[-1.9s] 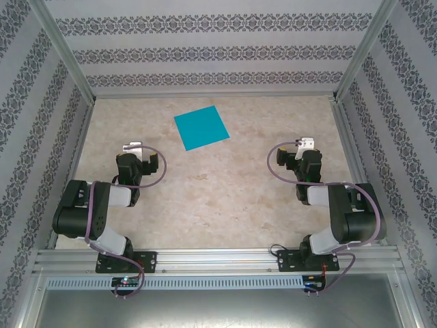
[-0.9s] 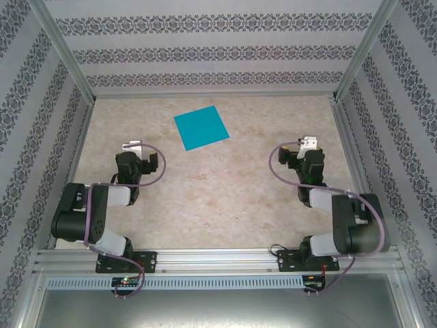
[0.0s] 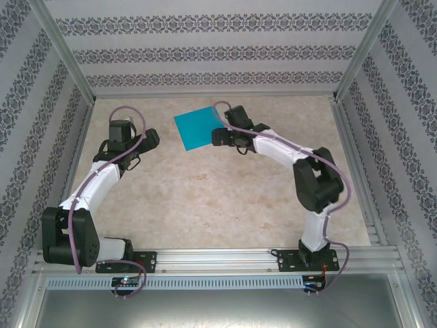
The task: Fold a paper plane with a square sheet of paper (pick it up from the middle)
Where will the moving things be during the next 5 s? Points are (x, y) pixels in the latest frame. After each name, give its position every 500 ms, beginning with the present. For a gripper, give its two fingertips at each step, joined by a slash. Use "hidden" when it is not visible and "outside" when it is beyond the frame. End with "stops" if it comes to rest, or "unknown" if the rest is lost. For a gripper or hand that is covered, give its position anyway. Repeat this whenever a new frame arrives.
teal sheet of paper: (201, 127) (201, 127) (206, 129) (233, 153) (249, 168) (250, 171) (253, 179) (255, 185) (255, 185) (251, 183) (235, 177)
robot's left gripper: (131, 144)/(153, 136) (137, 150)/(158, 141) (141, 151)/(161, 142) (144, 155)/(164, 145) (150, 156)/(170, 147) (157, 158)/(176, 147) (175, 162)/(194, 153) (179, 163)/(197, 153) (179, 165)/(197, 155) (180, 164)/(198, 154) (183, 163)/(200, 152)
robot's right gripper: (217, 137)/(236, 137) (201, 132)/(215, 134) (208, 137)/(222, 138) (242, 165)/(257, 168) (240, 158)/(259, 159) (244, 160)/(262, 163) (249, 178)/(271, 181) (244, 184)/(267, 181) (246, 186)/(268, 184) (247, 187)/(267, 185) (235, 179)/(241, 181)

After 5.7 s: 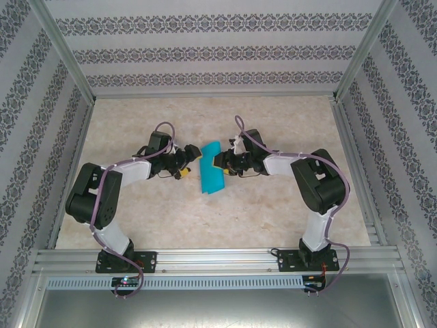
teal sheet of paper: (212, 168) (213, 172) (214, 176) (216, 177) (218, 177) (221, 177) stops
robot's left gripper: (190, 169)/(201, 156) (205, 169)/(206, 168) (207, 171)/(207, 171) (208, 172)/(209, 172) (210, 173)/(210, 172) (206, 166)/(209, 163) (196, 165)/(200, 161) (192, 170)/(196, 167) (186, 168)/(193, 162) stops
robot's right gripper: (212, 165)/(217, 168) (214, 169)/(218, 173) (217, 173)/(223, 178) (222, 172)/(237, 177) (219, 179)/(234, 180) (226, 178)/(235, 179) (227, 179)/(236, 179) stops

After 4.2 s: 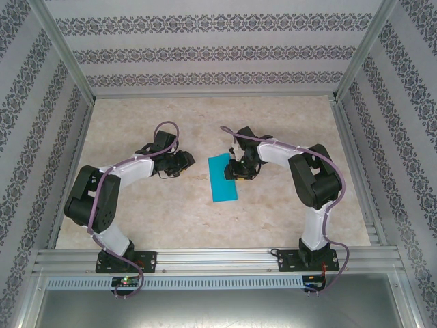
robot's left gripper: (186, 168)/(193, 163) (186, 169)/(192, 164) (186, 170)/(192, 165) (197, 173)/(202, 170) (216, 171)/(217, 170) (216, 174)/(217, 173) stops
robot's right gripper: (229, 179)/(237, 179) (230, 179)/(237, 180) (230, 179)/(237, 180) (230, 179)/(237, 180) (230, 180)/(237, 180) (229, 180)/(237, 180) (235, 164)/(246, 166) (226, 172)/(226, 172) (223, 171)/(223, 171) (224, 173)/(224, 173) (228, 176)/(228, 176)

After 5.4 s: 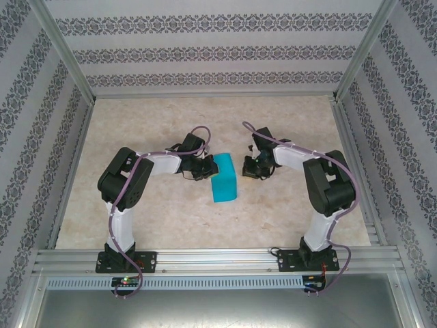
robot's right gripper: (244, 176)/(244, 176) (224, 172)/(224, 172) (231, 174)/(231, 174) (229, 168)/(229, 168) (224, 167)/(224, 167) (243, 165)/(243, 165) (225, 166)/(225, 166) (239, 159)/(239, 159) (224, 161)/(224, 161) (240, 153)/(240, 153) (231, 168)/(231, 168)

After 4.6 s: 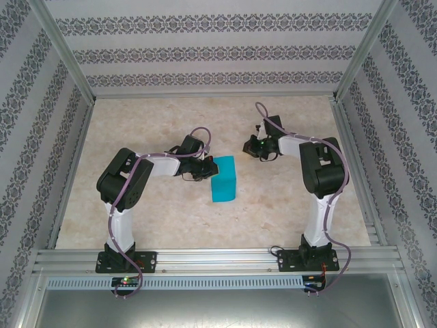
robot's right gripper: (243, 151)/(243, 151) (229, 173)/(229, 173) (228, 180)/(228, 180) (237, 188)/(237, 188) (225, 181)/(225, 181) (227, 189)/(227, 189) (232, 195)/(232, 195) (240, 186)/(240, 186) (225, 162)/(225, 162) (230, 166)/(230, 166) (236, 171)/(236, 171)

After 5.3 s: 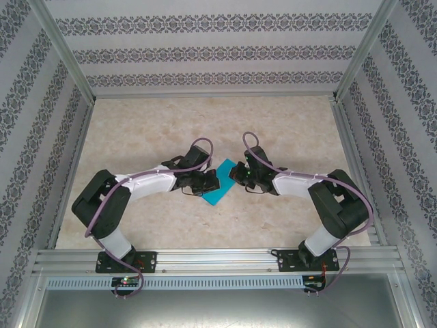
robot's right gripper: (231, 175)/(231, 175) (227, 179)/(227, 179) (228, 184)/(228, 184) (228, 185)/(228, 185) (228, 183)/(228, 183) (227, 182)/(227, 182) (227, 184)/(227, 184) (227, 185)/(227, 185) (228, 184)/(228, 184) (245, 163)/(245, 163) (228, 174)/(228, 174)

